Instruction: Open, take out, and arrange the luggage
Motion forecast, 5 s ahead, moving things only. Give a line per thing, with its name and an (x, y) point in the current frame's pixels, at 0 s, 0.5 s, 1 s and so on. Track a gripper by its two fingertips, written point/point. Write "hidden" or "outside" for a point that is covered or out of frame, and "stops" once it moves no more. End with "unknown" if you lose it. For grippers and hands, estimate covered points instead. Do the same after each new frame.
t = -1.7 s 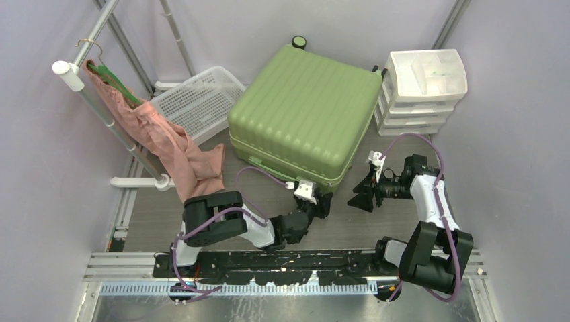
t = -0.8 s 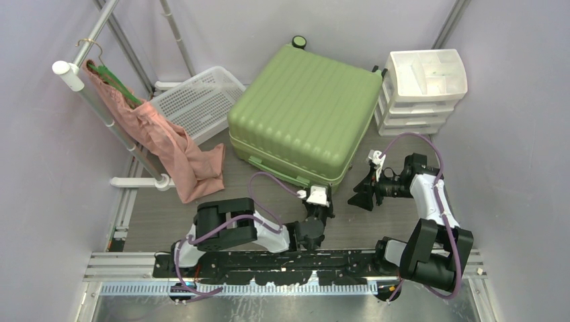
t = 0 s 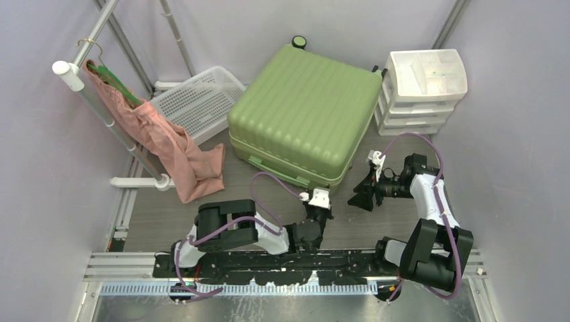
robot's left gripper: (327, 186)/(327, 186) (328, 184)/(328, 184) (328, 184)/(333, 185) (326, 180)/(333, 181) (327, 180)/(331, 181) (324, 180)/(333, 181) (328, 181)/(331, 181) (312, 183)/(314, 183) (316, 186)/(333, 192) (319, 181)/(336, 185) (319, 181)/(332, 184)

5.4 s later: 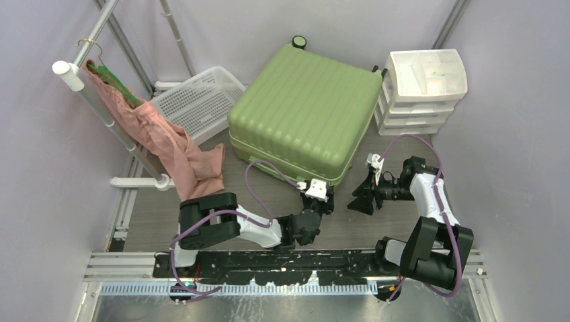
robot's left gripper: (319, 181)/(332, 184) (319, 181)/(332, 184) (322, 181)/(331, 183) (326, 182)/(326, 182) (309, 182)/(319, 184) (317, 186)/(326, 191) (321, 186)/(330, 192) (325, 188)/(332, 193) stops

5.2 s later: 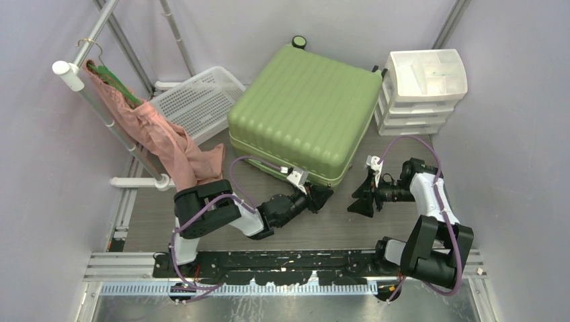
robot's left gripper: (330, 187)/(332, 189) (331, 188)/(332, 189) (328, 185)/(331, 187) (326, 183)/(337, 188) (319, 184)/(336, 188) (321, 184)/(340, 188) (321, 181)/(333, 184) (328, 184)/(329, 184) (327, 184)/(328, 184) (318, 182)/(319, 182) (302, 175)/(303, 176)

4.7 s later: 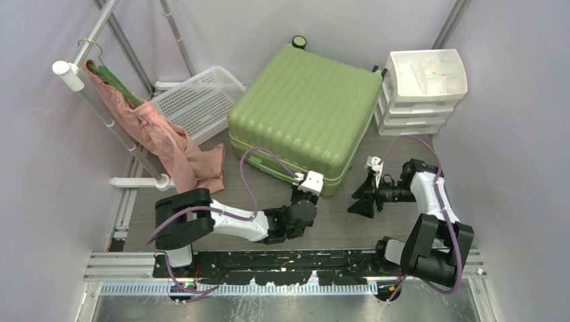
robot's left gripper: (310, 179)/(311, 179) (294, 173)/(294, 174) (293, 176)/(294, 176) (277, 170)/(278, 170) (247, 154)/(248, 154) (229, 145)/(232, 146) (241, 167)/(249, 167) (246, 214)/(253, 214) (241, 219)/(250, 218) (240, 215)/(248, 215) (242, 211)/(250, 213)
robot's right gripper: (348, 209)/(351, 196) (349, 211)/(352, 197) (349, 211)/(352, 197) (349, 211)/(353, 197) (350, 211)/(353, 197) (350, 211)/(353, 197) (354, 213)/(355, 196) (332, 226)/(327, 202) (268, 191)/(270, 168) (262, 177)/(267, 160) (270, 173)/(271, 170)

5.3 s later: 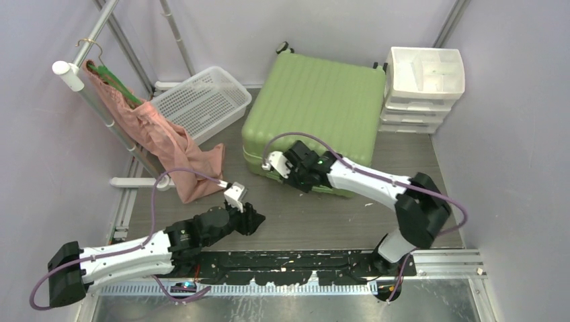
green hard-shell suitcase: (314, 123) (328, 136) stops
robot's left gripper: (257, 211)/(264, 215) (272, 209)/(284, 217) (281, 198)/(291, 202) (282, 193)/(284, 194) (279, 195)/(286, 197) (280, 198)/(287, 201) (282, 194)/(287, 197) (284, 194)/(285, 194) (285, 194)/(286, 195) (286, 193)/(289, 194) (282, 193)/(283, 193)
robot's right gripper: (299, 187)/(299, 185) (323, 211)/(324, 208) stops

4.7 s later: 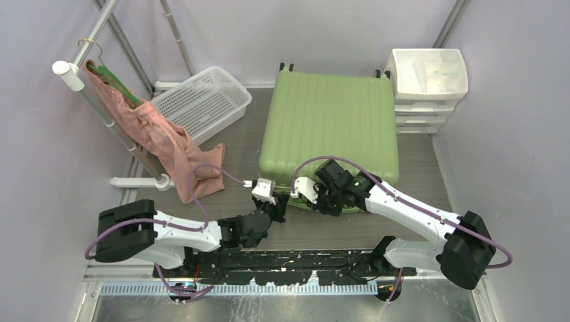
green hard-shell suitcase: (330, 140) (330, 140) (329, 140) (330, 140) (335, 141) (342, 146) stops
robot's left gripper: (286, 193)/(287, 193) (276, 193)/(276, 193) (262, 188)/(262, 188) (258, 187)/(258, 187) (261, 191)/(261, 191) (269, 194)/(269, 194) (269, 177)/(269, 177) (268, 147)/(269, 147) (269, 122)/(270, 122) (267, 107)/(272, 108) (259, 101)/(274, 103)
robot's right gripper: (323, 212)/(324, 209) (323, 212)/(323, 209) (320, 211)/(320, 208) (320, 211)/(320, 208) (330, 215)/(330, 212) (346, 223)/(345, 220) (348, 224)/(347, 221) (348, 224)/(347, 221) (348, 224)/(347, 221) (348, 224)/(347, 221) (356, 232)/(351, 221)

